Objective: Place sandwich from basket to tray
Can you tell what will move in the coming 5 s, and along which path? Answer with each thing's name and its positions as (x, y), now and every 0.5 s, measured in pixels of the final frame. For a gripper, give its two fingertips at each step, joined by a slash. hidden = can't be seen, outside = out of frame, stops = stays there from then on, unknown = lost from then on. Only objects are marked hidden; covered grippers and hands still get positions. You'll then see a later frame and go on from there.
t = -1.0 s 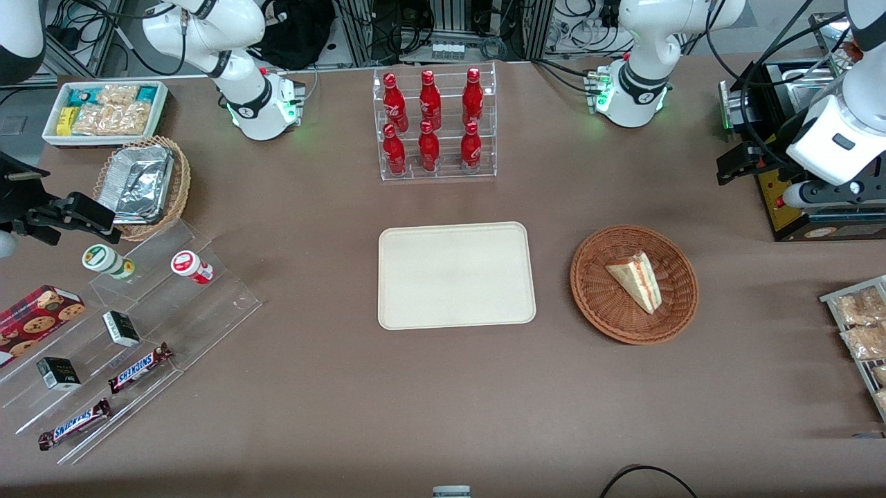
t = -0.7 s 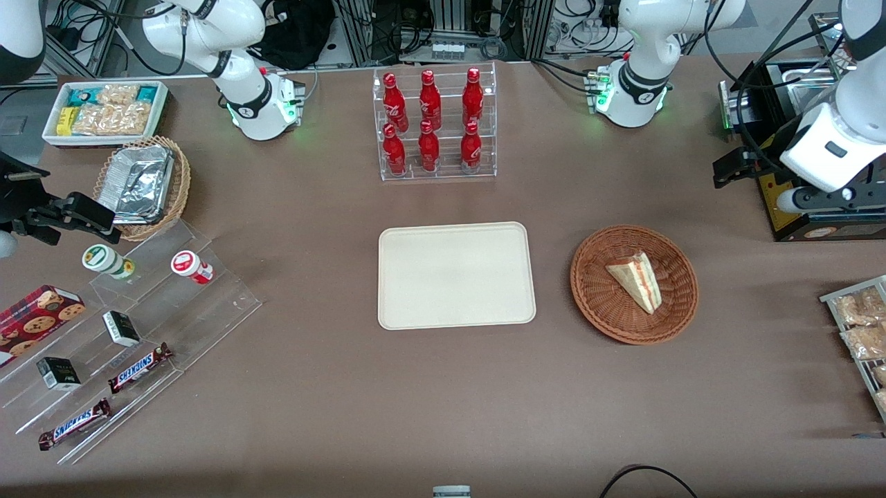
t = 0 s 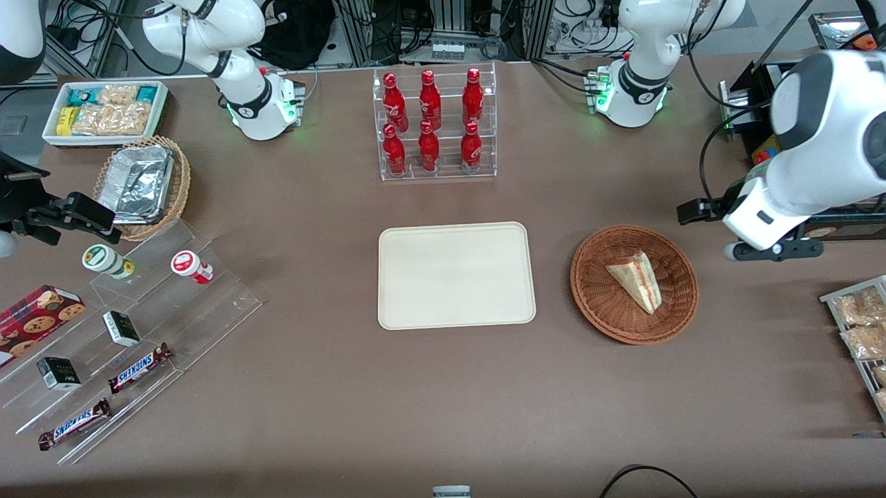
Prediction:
triangular sandwich: (635, 281) (635, 281) (635, 281) (635, 281) (635, 281) (635, 281) (635, 281) (619, 277) (603, 273) (547, 274) (499, 275)
gripper: (685, 219)/(734, 216) (659, 240)/(703, 237) (642, 252)/(682, 242) (643, 261)/(675, 239) (637, 268)/(665, 243) (627, 274)/(653, 250) (629, 271)/(644, 258) (639, 263)/(645, 258) (609, 249)/(614, 246) (539, 249)/(545, 248) (494, 254)/(500, 253)

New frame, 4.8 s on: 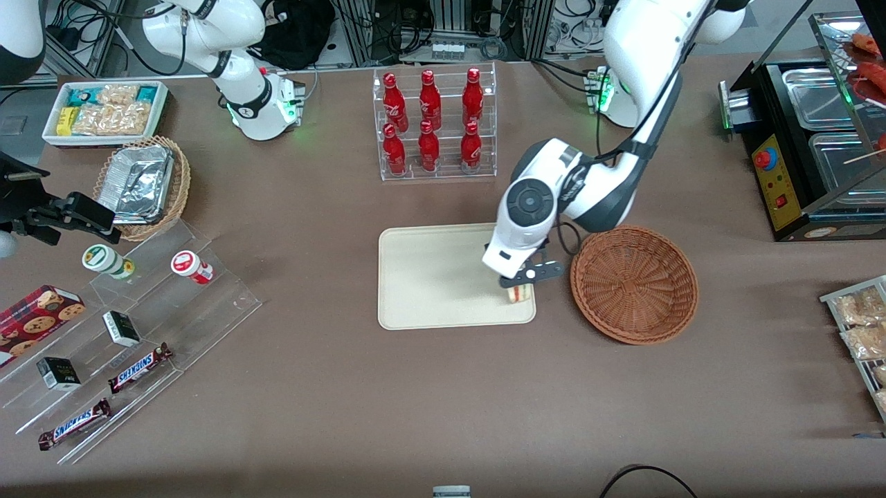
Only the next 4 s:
triangular sandwich: (516, 275) (481, 274) (462, 274) stops
gripper: (513, 252)/(519, 250) (477, 253)/(483, 252) (461, 254)/(466, 253) (450, 258)/(469, 254) (445, 247)/(485, 238) (505, 251)/(545, 236) (594, 259)/(640, 248) (644, 238)/(694, 232) (694, 206)/(747, 206)

